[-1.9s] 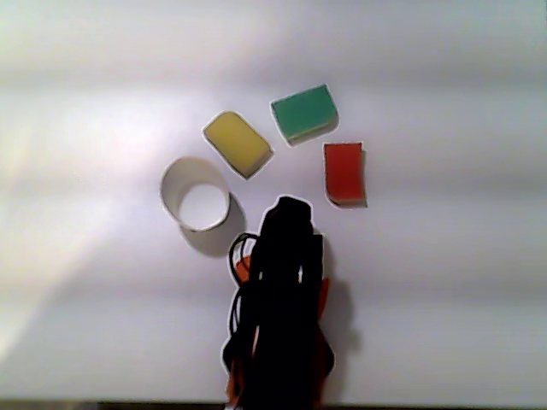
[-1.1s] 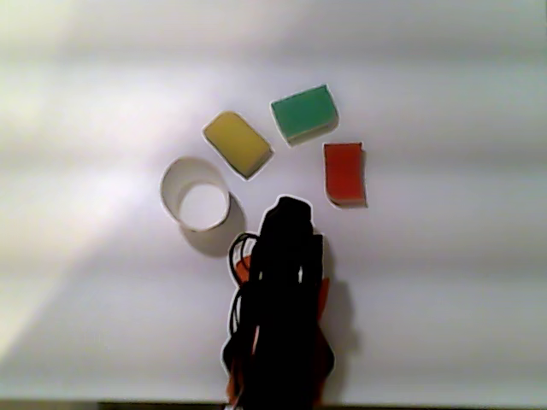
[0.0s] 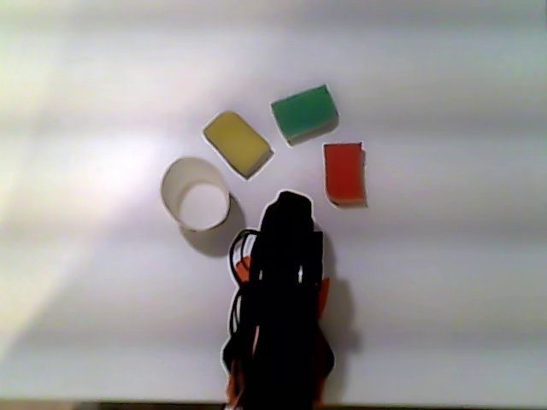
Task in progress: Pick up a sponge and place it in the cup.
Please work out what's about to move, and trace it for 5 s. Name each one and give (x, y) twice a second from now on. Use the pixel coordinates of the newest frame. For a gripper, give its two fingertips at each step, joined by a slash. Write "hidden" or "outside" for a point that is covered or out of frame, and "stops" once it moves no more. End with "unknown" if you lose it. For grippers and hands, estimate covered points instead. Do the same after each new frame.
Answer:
black robot gripper: (282, 193)/(288, 193) (279, 196)/(285, 196) (297, 179)/(303, 180) (313, 160)/(326, 163) (318, 158)/(341, 164) (314, 174)/(347, 181) (317, 173)/(353, 182) (319, 173)/(359, 183) (325, 175)/(357, 184) (332, 175)/(352, 182) (326, 168)/(344, 173)

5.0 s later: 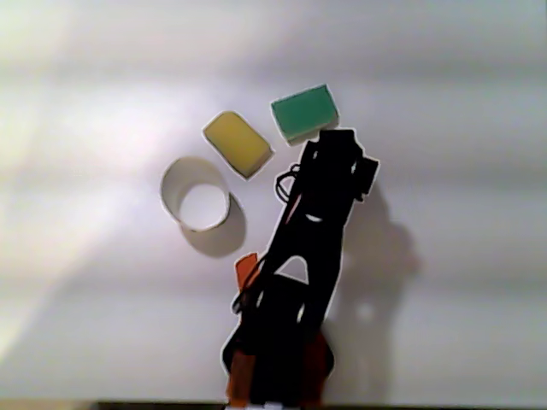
red sponge: hidden (253, 143) (202, 144) hidden hidden hidden hidden hidden hidden hidden (196, 190)
black robot gripper: (326, 168)/(344, 173) (244, 127)/(262, 125) (193, 132)/(209, 126) (202, 181)/(218, 173) (198, 199)/(214, 191) (189, 193)/(205, 185) (183, 189)/(201, 179) (181, 188)/(208, 175) (184, 183)/(214, 168) (217, 175)/(245, 167) (254, 171)/(277, 169)

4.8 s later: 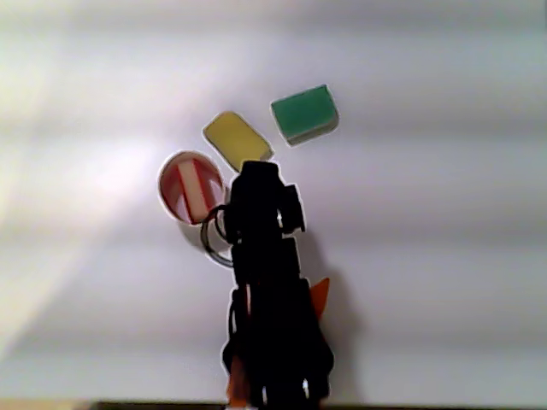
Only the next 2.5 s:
black robot gripper: (249, 171)/(275, 169) (263, 170)/(279, 170) (275, 176)/(282, 176) (277, 199)/(283, 199) stops

